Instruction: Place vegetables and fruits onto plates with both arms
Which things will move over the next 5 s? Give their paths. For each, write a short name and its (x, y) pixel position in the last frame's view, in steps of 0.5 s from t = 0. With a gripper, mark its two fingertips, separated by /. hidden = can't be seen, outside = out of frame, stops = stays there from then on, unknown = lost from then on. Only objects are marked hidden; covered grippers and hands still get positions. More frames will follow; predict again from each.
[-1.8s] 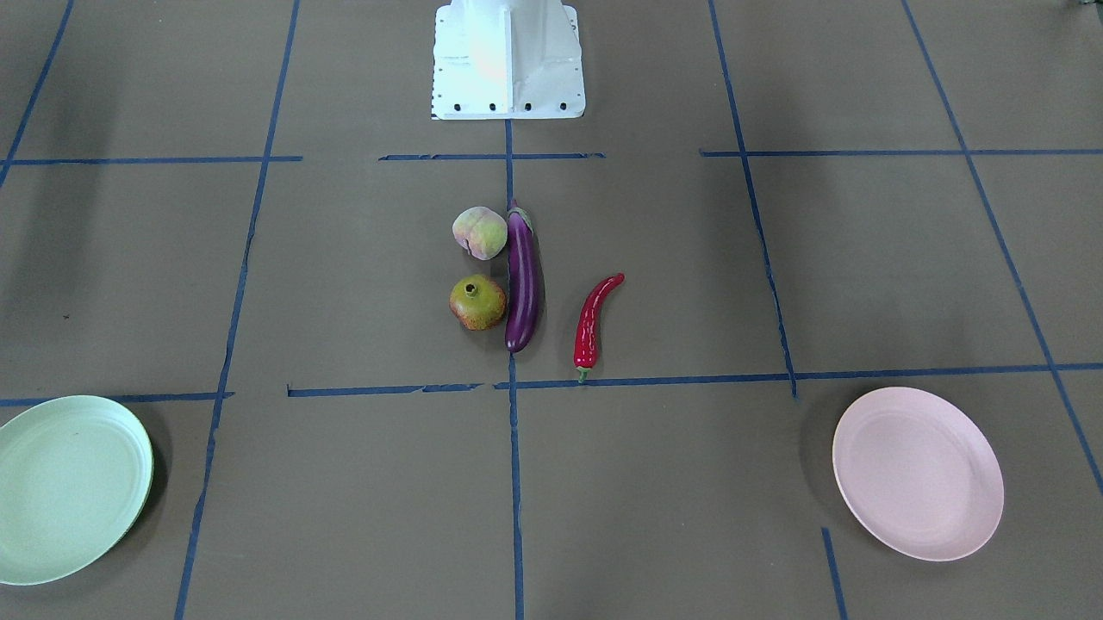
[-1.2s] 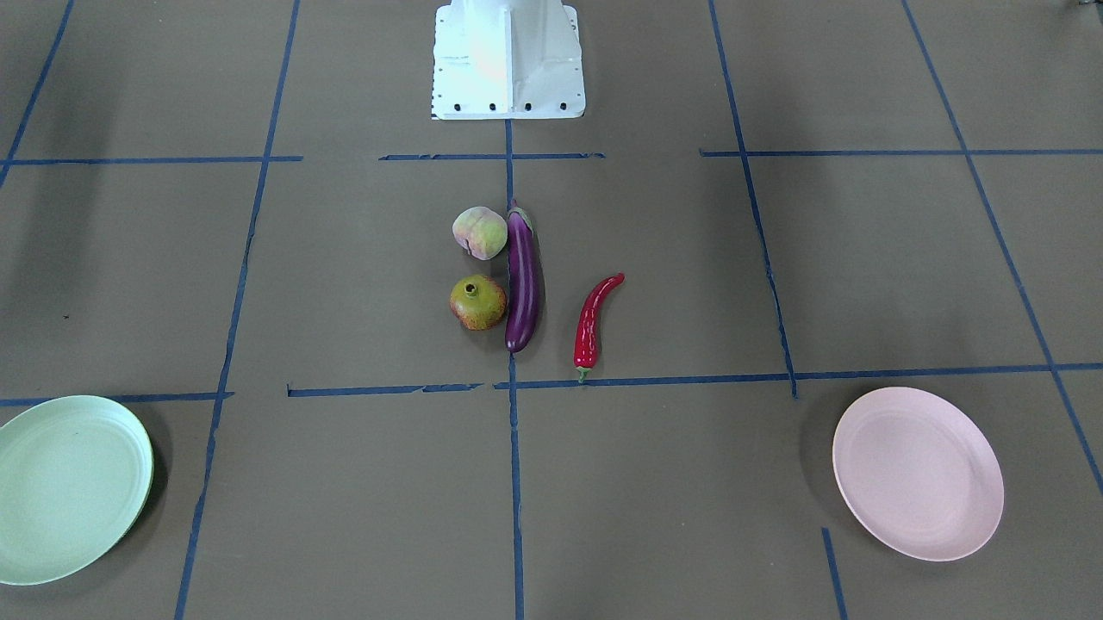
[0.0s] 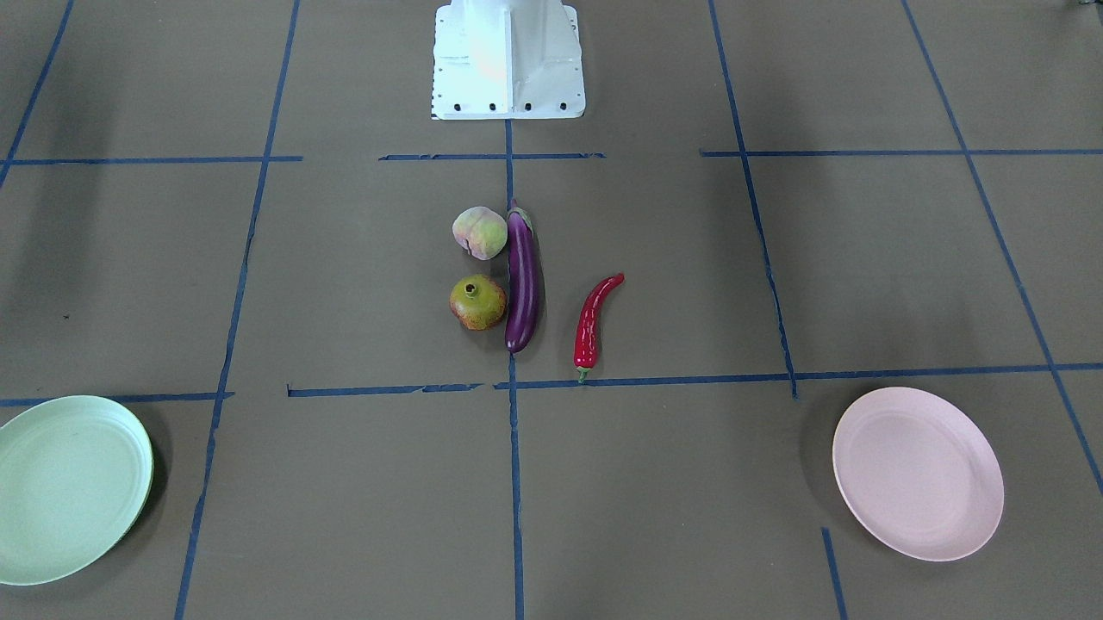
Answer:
pale pink-green peach: (479, 232) (479, 232) (479, 232) (479, 232) (479, 232) (479, 232) (479, 232) (477, 232) (471, 232) (402, 247) (334, 262)
robot's left gripper: outside/(1097, 139) outside/(1093, 139) outside/(1083, 138) outside/(1083, 139) outside/(1083, 139) outside/(1083, 138) outside/(1083, 138) outside/(1083, 137) outside/(1084, 140) outside/(1076, 141) (1052, 188)/(1003, 168)
robot's right gripper: outside outside (37, 177)/outside (209, 182)/(157, 183) (409, 204)/(355, 189) (484, 251)/(438, 223) (493, 263)/(450, 232) (495, 255)/(452, 224) (494, 247)/(456, 221) (465, 210)/(427, 187) (370, 253)/(327, 229)

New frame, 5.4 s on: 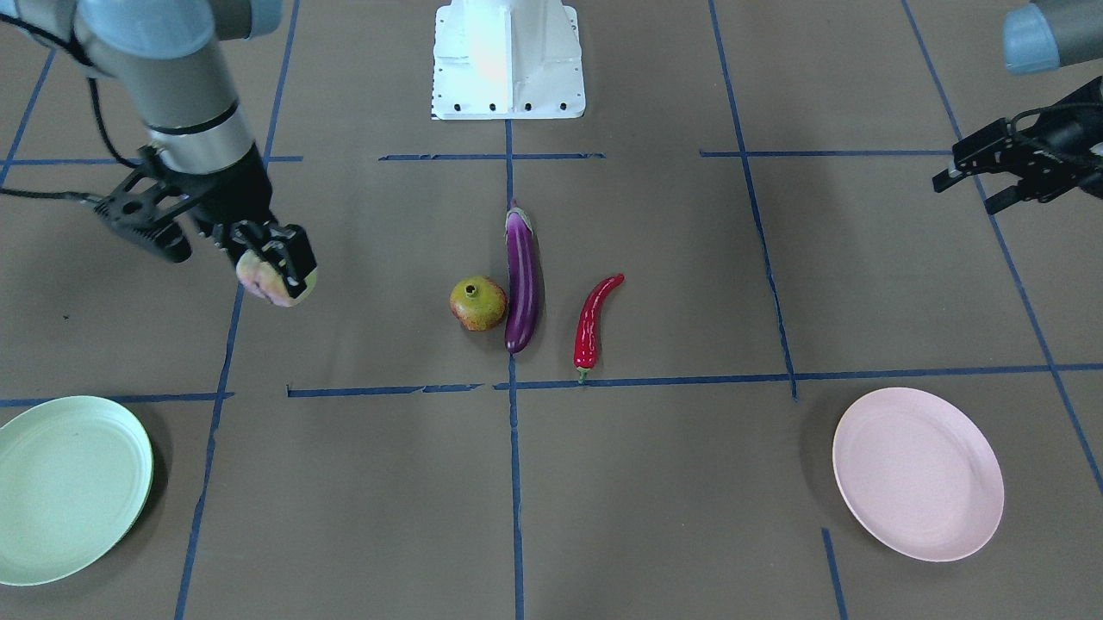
pale pink-green peach: (274, 276) (189, 354) (103, 432) (52, 476) (63, 457) (74, 439) stops
long purple eggplant: (522, 281) (522, 281) (522, 281) (522, 281) (522, 281) (522, 281) (581, 294) (664, 312) (753, 337) (926, 458) (948, 482)
robot's left gripper: (912, 226)/(862, 204) (751, 252)/(694, 225) (656, 285)/(595, 262) (585, 286)/(526, 270) (551, 262)/(496, 253) (541, 254)/(492, 247) (534, 255)/(513, 253) (636, 249)/(612, 249) (806, 328)/(785, 330) (929, 422)/(909, 425) (954, 461)/(935, 463)
robot's right gripper: (224, 334)/(171, 310) (85, 440)/(26, 423) (50, 491)/outside (71, 490)/(2, 475) (66, 490)/outside (62, 480)/outside (86, 441)/(27, 428) (244, 367)/(193, 346) (387, 306)/(339, 285) (459, 284)/(410, 261) (474, 300)/(426, 272)

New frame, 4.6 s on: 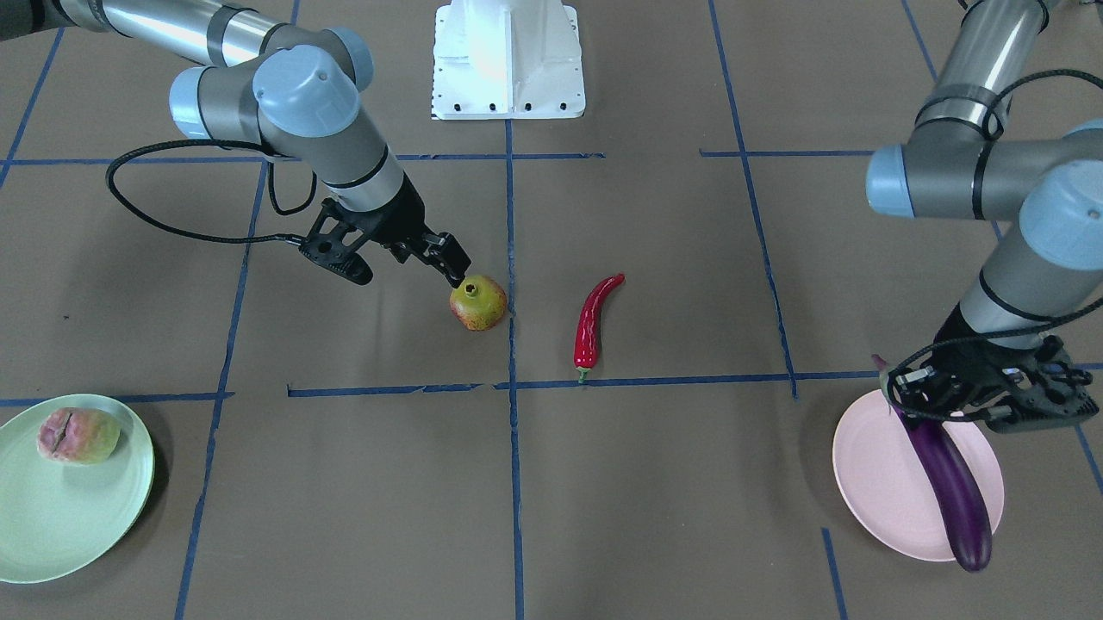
red-yellow pomegranate: (477, 301) (477, 301) (477, 301) (457, 310) (400, 336) (344, 361) (240, 398) (116, 440) (3, 482) (14, 532) (16, 537)
long purple eggplant: (944, 470) (948, 483) (952, 496) (954, 505) stops
red chili pepper: (591, 324) (591, 324) (591, 324) (591, 324) (591, 324) (591, 324) (598, 329) (608, 336) (629, 347) (800, 409) (865, 449)
robot's left gripper: (935, 429)/(915, 431) (954, 463)/(935, 465) (979, 467)/(917, 472) (966, 471)/(899, 477) (810, 421)/(747, 415) (663, 369)/(604, 350) (593, 343)/(550, 328) (598, 353)/(580, 349) (667, 369)/(646, 366) (839, 431)/(817, 432) (922, 473)/(902, 480)
robot's right gripper: (462, 285)/(413, 261) (475, 303)/(428, 274) (489, 312)/(444, 281) (497, 319)/(453, 287) (500, 321)/(466, 295) (413, 360)/(374, 333) (156, 450)/(108, 426) (19, 486)/outside (29, 484)/outside (67, 488)/outside (90, 455)/(22, 437)

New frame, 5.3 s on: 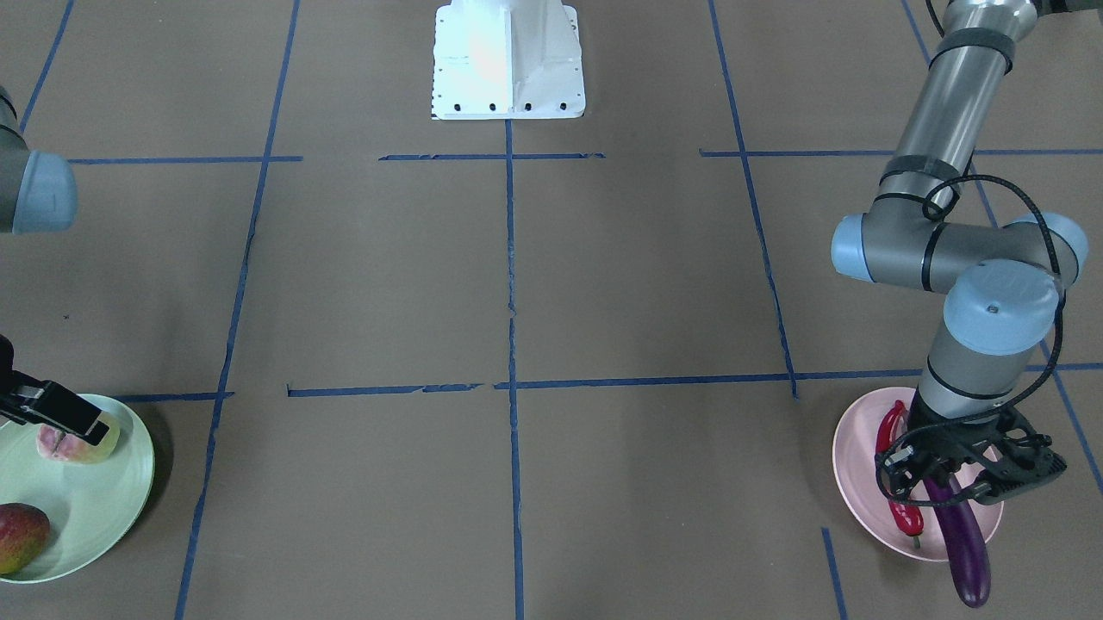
robot's left gripper: (941, 489)/(897, 506) (980, 482)/(913, 494) outside/(1041, 399) outside/(1101, 306) outside outside/(1096, 170) outside/(1093, 156) outside/(1091, 148) outside/(1083, 135) stops
robot's right gripper: (98, 426)/(35, 405) (60, 375)/outside outside outside outside outside outside stops

